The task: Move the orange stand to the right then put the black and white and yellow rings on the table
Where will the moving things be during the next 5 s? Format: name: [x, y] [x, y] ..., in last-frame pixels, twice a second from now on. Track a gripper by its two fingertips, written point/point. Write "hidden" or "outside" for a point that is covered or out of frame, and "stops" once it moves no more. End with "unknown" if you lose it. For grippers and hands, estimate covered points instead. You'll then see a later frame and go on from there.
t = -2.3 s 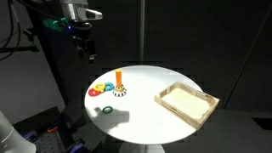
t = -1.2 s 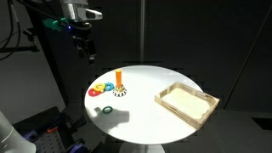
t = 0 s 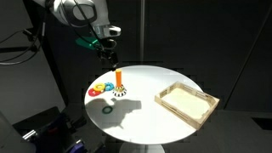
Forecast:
orange stand with striped base: [119, 84] [119, 84] [119, 84] [119, 84] [119, 84] [120, 84] [121, 83] [123, 84] [127, 85] [131, 88] [131, 91]
small black and white ring: [119, 88] [119, 88] [119, 88] [119, 88] [119, 88] [120, 87] [121, 86] [123, 87] [127, 89] [131, 92] [131, 95]
yellow-green ring: [120, 89] [120, 89] [120, 89] [120, 89] [120, 89] [120, 89] [121, 88] [123, 89] [128, 91] [132, 95] [131, 97]
gripper: [114, 71]/[105, 66] [115, 71]/[106, 66] [119, 76]/[110, 71] [119, 81]/[110, 75] [120, 83]/[111, 77] [124, 82]/[114, 79] [123, 81]/[119, 80] [125, 82]/[121, 81] [129, 84]/[124, 83] [134, 87]/[130, 86] [133, 90]/[128, 88]

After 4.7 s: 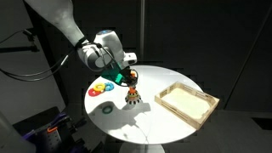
orange stand with striped base: [133, 90] [130, 92] [128, 96] stops
small black and white ring: [133, 94] [130, 96] [127, 99] [126, 101] [126, 102] [126, 102] [126, 102] [126, 102] [126, 102] [127, 102] [128, 101]
yellow-green ring: [133, 96] [130, 98] [127, 102] [126, 103] [126, 104] [126, 105] [126, 105] [126, 105] [126, 105] [127, 104] [128, 103]
gripper: [134, 89]/[130, 87] [132, 91]/[128, 88] [129, 95]/[125, 92] [128, 98]/[121, 92] [126, 101]/[118, 95] [126, 102]/[117, 96] [127, 102]/[119, 95] [129, 103]/[120, 97] [130, 103]/[121, 97] [130, 103]/[124, 98] [130, 102]/[125, 97]

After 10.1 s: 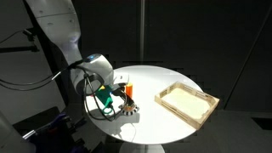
small black and white ring: [129, 105] [130, 104] [130, 104] [130, 103] [130, 103] [130, 104] [130, 104] [130, 104] [130, 104] [131, 102] [131, 98]
yellow-green ring: [129, 107] [130, 106] [130, 106] [130, 105] [130, 105] [130, 105] [130, 105] [130, 105] [130, 105] [131, 103] [131, 100]

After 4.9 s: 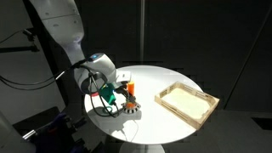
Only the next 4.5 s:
small black and white ring: [130, 99] [132, 93] [131, 86] [131, 79] [129, 72] [122, 75] [118, 85] [116, 96] [115, 104] [119, 109]
yellow-green ring: [130, 101] [132, 95] [131, 88] [131, 81] [129, 74] [122, 77] [118, 87] [116, 98] [113, 107] [114, 111]
gripper: [134, 103]/[128, 98] [134, 98]/[128, 92] [135, 92]/[129, 86] [135, 84]/[128, 79] [132, 76]/[126, 71] [123, 78]/[118, 73] [121, 88]/[116, 82] [117, 100]/[112, 94] [117, 107]/[112, 101] [116, 110]/[109, 102]

